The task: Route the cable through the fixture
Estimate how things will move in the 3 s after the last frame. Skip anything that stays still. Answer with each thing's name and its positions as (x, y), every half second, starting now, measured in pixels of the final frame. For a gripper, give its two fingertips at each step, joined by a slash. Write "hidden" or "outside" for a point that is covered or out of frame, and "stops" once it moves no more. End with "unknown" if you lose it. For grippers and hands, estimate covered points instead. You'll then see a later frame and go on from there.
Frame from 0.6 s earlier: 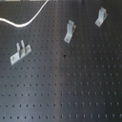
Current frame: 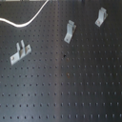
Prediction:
white cable: (26, 24) (37, 14) (41, 9) (43, 7) (44, 7) (44, 6) (46, 4)
robot gripper: outside outside outside (95, 2)/(97, 1) (96, 4)/(98, 3) (95, 8)/(97, 6) (95, 12)/(96, 10)

